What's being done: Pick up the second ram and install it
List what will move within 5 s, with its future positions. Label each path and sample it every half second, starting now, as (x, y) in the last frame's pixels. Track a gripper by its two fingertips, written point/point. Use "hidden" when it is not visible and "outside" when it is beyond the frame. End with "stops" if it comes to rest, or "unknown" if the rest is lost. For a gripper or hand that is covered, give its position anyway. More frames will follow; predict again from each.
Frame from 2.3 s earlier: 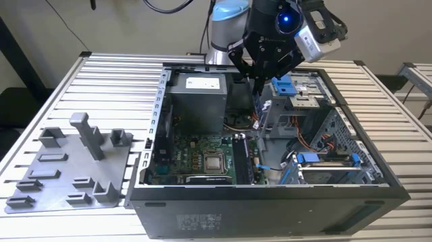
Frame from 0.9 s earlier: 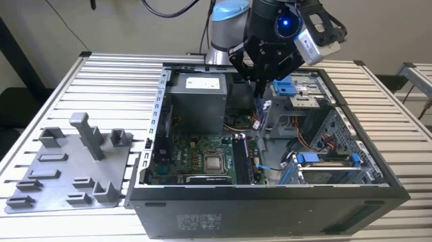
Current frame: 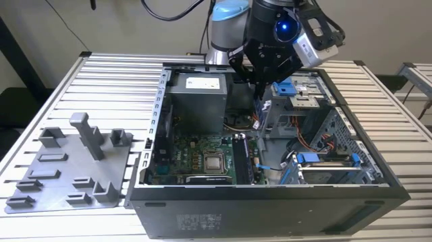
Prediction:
RAM module: (259, 108) (258, 109) (258, 111) (257, 112) (257, 114) (256, 117) (255, 119) (255, 120) (254, 122) (254, 124) (254, 126)
gripper: (257, 96)/(255, 96) (257, 97)/(255, 97) (256, 99)/(255, 99) (256, 100)/(254, 100) (255, 103)/(254, 103) (255, 105)/(253, 105) (254, 107)/(253, 107) (254, 108)/(253, 108) (254, 110)/(252, 110) (253, 112)/(252, 112) (253, 115)/(251, 115)

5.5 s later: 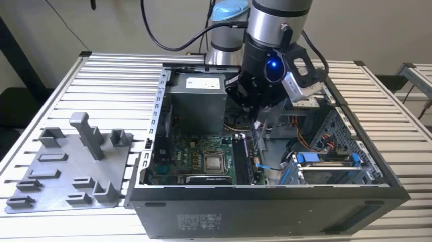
RAM module: (253, 128) (252, 130) (251, 133) (250, 136) (249, 139) (247, 141) (246, 144) (244, 146) (244, 148) (243, 151) (241, 155)
gripper: (252, 117)/(250, 117) (252, 120)/(250, 120) (251, 123)/(249, 123) (250, 126)/(249, 126) (249, 129)/(248, 129) (248, 132)/(246, 132) (247, 135)/(245, 135) (245, 137)/(243, 137) (244, 140)/(242, 140) (243, 144)/(242, 144) (241, 147)/(239, 147)

